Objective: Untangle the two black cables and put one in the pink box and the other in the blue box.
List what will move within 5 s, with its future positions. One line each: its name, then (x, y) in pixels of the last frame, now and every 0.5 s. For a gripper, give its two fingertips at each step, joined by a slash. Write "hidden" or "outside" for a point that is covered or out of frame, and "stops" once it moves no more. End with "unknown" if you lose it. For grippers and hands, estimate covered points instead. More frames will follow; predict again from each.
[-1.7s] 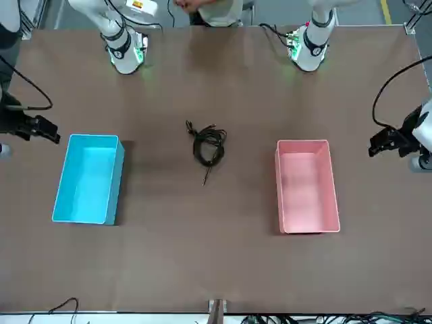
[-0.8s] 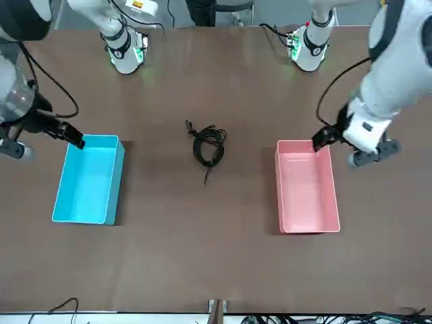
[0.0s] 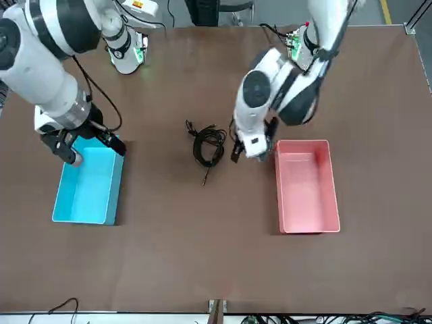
left gripper: (122, 155)/(126, 149) (149, 153)/(153, 146) (167, 152)/(171, 145) (172, 153)/(176, 146) (174, 154)/(179, 147) (175, 154)/(179, 148) (176, 155)/(180, 148) (178, 153)/(182, 148) (179, 151)/(184, 147) (180, 148)/(186, 145) (184, 140)/(191, 137)
right gripper: (236, 162)/(232, 158) (225, 166)/(220, 163) (218, 170)/(212, 167) (217, 171)/(210, 168) (215, 169)/(209, 166) (215, 170)/(211, 169) (219, 176)/(216, 175) (222, 176)/(218, 175) (223, 173)/(219, 172) stops

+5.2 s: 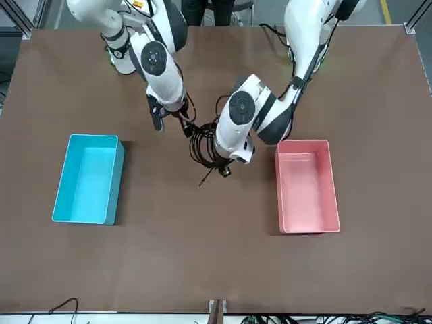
coiled black cable: (207, 147) (206, 147) (206, 147) (206, 147) (205, 146) (206, 146) (219, 154) (258, 160) (300, 170) (301, 187) (303, 197)
thin folded black cable: (200, 131) (200, 131) (200, 131) (199, 131) (197, 129) (183, 123) (140, 128) (94, 135) (79, 154) (77, 165) (84, 174)
left gripper: (187, 136)/(193, 133) (187, 136)/(193, 133) (186, 136)/(192, 133) (185, 136)/(189, 134) (183, 137)/(187, 135) (162, 142)/(166, 139) (119, 154)/(122, 149) (76, 163)/(79, 157) (65, 181)/(67, 175) (67, 189)/(69, 184) (74, 193)/(76, 186)
right gripper: (227, 175)/(223, 173) (227, 175)/(223, 173) (227, 175)/(223, 173) (227, 175)/(223, 173) (226, 174)/(222, 172) (227, 174)/(223, 173) (240, 185)/(236, 183) (275, 196)/(271, 194) (320, 205)/(316, 202) (321, 209)/(317, 206) (333, 214)/(326, 210)

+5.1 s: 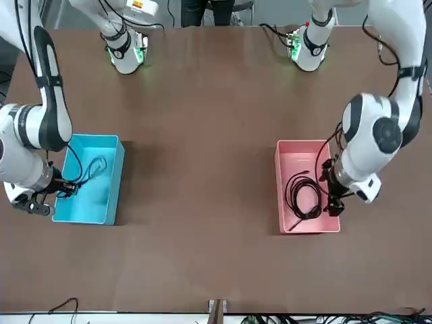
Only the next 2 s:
thin folded black cable: (86, 176) (97, 197) stops
left gripper: (76, 193)/(78, 186) (81, 194)/(82, 187) (69, 169)/(70, 161) (56, 143)/(58, 136) (47, 122)/(49, 115)
right gripper: (336, 215)/(329, 211) (344, 179)/(335, 173) (346, 162)/(340, 154) (348, 144)/(345, 134) (350, 130)/(348, 119)

